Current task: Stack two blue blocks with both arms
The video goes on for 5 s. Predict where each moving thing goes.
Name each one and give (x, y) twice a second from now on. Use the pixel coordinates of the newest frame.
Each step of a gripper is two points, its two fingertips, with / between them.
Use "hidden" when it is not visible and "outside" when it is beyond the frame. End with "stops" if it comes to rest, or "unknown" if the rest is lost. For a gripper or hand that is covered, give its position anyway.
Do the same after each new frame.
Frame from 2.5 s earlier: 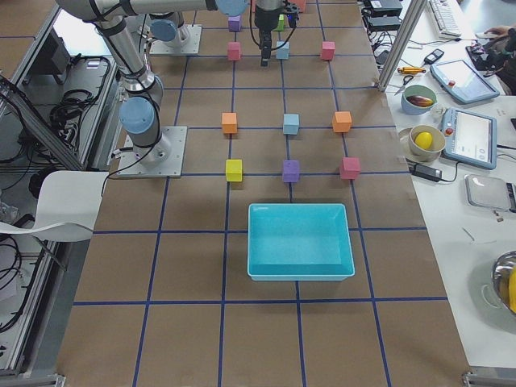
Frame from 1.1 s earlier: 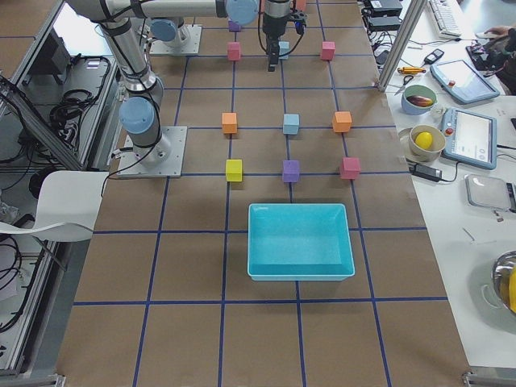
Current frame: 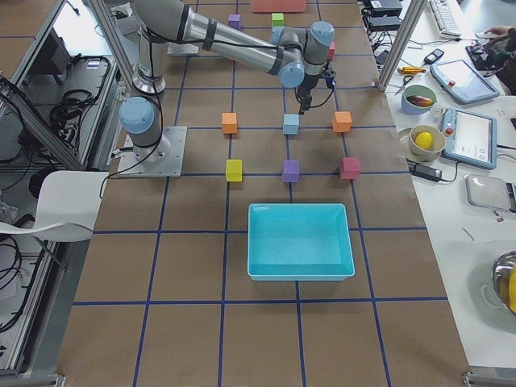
light blue block: (291, 123) (291, 123) (288, 117) (284, 105) (280, 94) (270, 85) (256, 80) stops
light blue block: hidden (282, 50) hidden hidden hidden hidden (287, 45) (286, 36) (284, 33) (283, 34) (276, 43)
robot's left gripper: outside outside (291, 6)/(291, 15) (284, 34)/(284, 43) (279, 45)/(279, 55) (280, 49)/(280, 54) (284, 43)/(283, 49) (282, 33)/(282, 38) (280, 31)/(280, 36) (278, 33)/(279, 38) (268, 45)/(268, 50)
robot's right gripper: (299, 99)/(301, 114) (295, 109)/(297, 124) (289, 115)/(291, 129) (291, 119)/(292, 129) (288, 101)/(288, 110) (267, 79)/(265, 87) (255, 77)/(254, 84) (256, 79)/(255, 87) (257, 78)/(256, 88) (263, 71)/(261, 85) (276, 68)/(275, 84)

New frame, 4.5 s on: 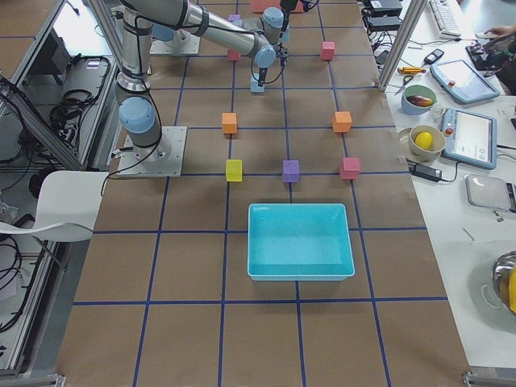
light blue block: (283, 34) (275, 44) (268, 54) (260, 63) (260, 66) stops
robot's left gripper: (278, 33)/(278, 38) (267, 46)/(268, 51) (257, 60)/(257, 66) (257, 62)/(257, 69) (259, 64)/(258, 71) (257, 67)/(257, 74) (257, 68)/(256, 74) (258, 64)/(257, 76) (265, 54)/(264, 65) (282, 8)/(284, 17) outside
robot's right gripper: (264, 71)/(262, 84) (276, 68)/(275, 84) (275, 70)/(275, 86) (265, 57)/(263, 73) stops

